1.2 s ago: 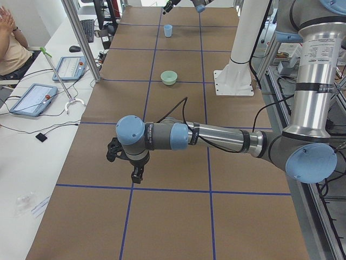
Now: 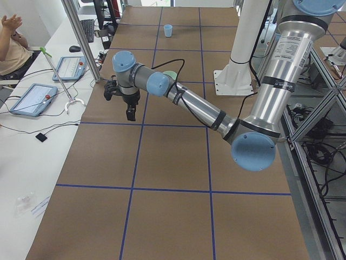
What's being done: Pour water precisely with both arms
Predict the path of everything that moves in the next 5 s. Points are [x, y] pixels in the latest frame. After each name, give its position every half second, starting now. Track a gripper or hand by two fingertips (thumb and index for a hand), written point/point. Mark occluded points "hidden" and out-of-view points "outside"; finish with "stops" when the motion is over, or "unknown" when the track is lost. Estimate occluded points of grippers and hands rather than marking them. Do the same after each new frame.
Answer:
pale green bowl: [169, 77] [169, 77] [169, 77] [169, 77] [169, 77] [168, 77] [164, 78] [160, 78] [157, 93] [155, 118] [157, 136]
hand on the left: [5, 16]/[15, 15] [9, 18]/[16, 18] [12, 20]/[16, 21] [7, 22]/[12, 24] [7, 19]/[12, 22] [8, 17]/[13, 21] [10, 17]/[17, 20] [12, 16]/[21, 19] [11, 16]/[19, 17] [7, 15]/[12, 13] [4, 15]/[8, 12]
hand on the right: [11, 19]/[19, 17] [12, 19]/[18, 16] [13, 18]/[17, 16] [13, 17]/[17, 14] [15, 18]/[19, 15] [17, 19]/[22, 15] [15, 18]/[19, 15] [14, 18]/[17, 14] [12, 16]/[15, 12] [9, 14]/[12, 9] [7, 13]/[10, 9]
robot's left gripper: [133, 122]/[136, 107] [145, 103]/[148, 91] [161, 89]/[163, 79] [168, 86]/[168, 77] [171, 85]/[170, 78] [171, 87]/[171, 82] [169, 84]/[169, 83] [162, 81]/[162, 81] [154, 97]/[154, 97] [149, 124]/[149, 124] [157, 148]/[157, 148]

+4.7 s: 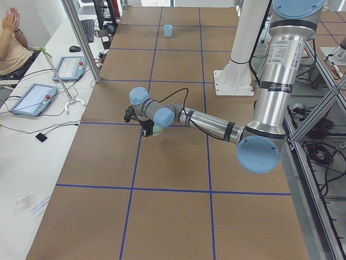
pale green bowl: [155, 127] [158, 140] [162, 153] stops
hand on the left: [5, 15]/[9, 12] [3, 15]/[8, 12] [1, 15]/[7, 11] [1, 14]/[5, 10] [1, 13]/[3, 8] [1, 12]/[4, 8] [3, 12]/[8, 11] [2, 12]/[5, 8] [1, 13]/[4, 7] [1, 15]/[6, 9] [2, 16]/[7, 11]
robot's left gripper: [151, 133]/[151, 133] [159, 155]/[159, 155] [160, 165]/[161, 162] [148, 168]/[152, 152] [140, 169]/[145, 152] [132, 178]/[139, 159] [131, 187]/[135, 166] [128, 188]/[134, 167] stops

